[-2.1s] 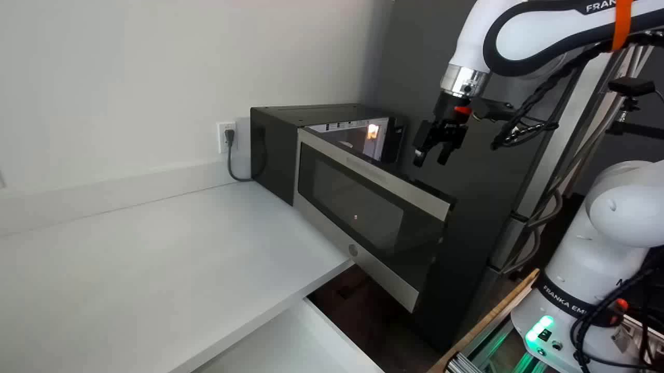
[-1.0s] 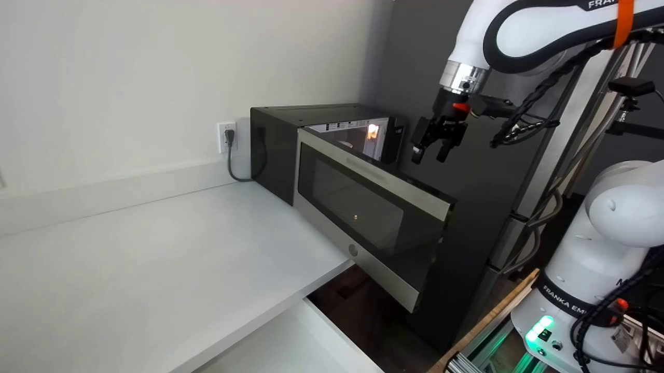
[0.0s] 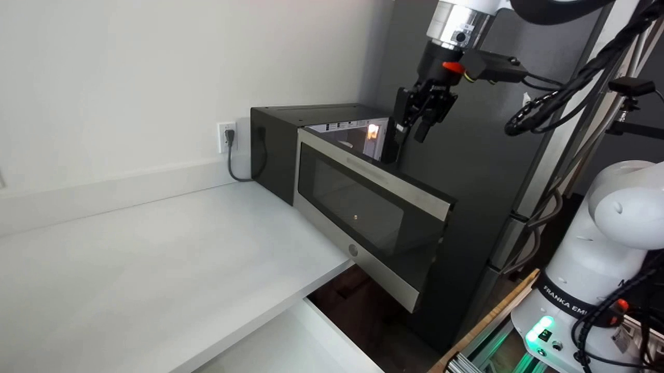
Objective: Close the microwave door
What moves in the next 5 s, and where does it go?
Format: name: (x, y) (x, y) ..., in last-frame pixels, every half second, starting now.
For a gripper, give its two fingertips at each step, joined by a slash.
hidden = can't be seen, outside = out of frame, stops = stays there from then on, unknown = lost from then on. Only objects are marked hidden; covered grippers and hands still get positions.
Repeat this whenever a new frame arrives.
microwave door: (364, 210) (364, 210) (364, 210) (373, 206) (380, 197) (382, 183) (376, 175) (369, 170) (365, 168) (359, 166) (355, 164)
gripper: (417, 140)/(399, 143) (387, 171)/(386, 171) (380, 184)/(380, 184) (385, 175)/(384, 176) (397, 167)/(396, 167) (396, 157)/(395, 157) (396, 158)/(396, 158) (394, 145)/(394, 145) (400, 141)/(400, 141) (403, 136)/(403, 136) (400, 131)/(400, 131)

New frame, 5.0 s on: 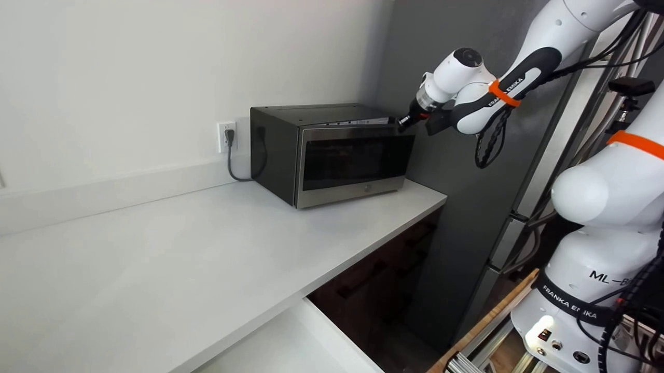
gripper: (400, 131)/(400, 131) (401, 131)/(400, 131) (405, 128)/(405, 128) (406, 129)/(406, 129) (398, 129)/(397, 130) (395, 127)/(394, 127) (391, 127)/(391, 127) (395, 127)/(395, 127) (431, 125)/(421, 131) (458, 129)/(439, 140) (462, 131)/(440, 137)

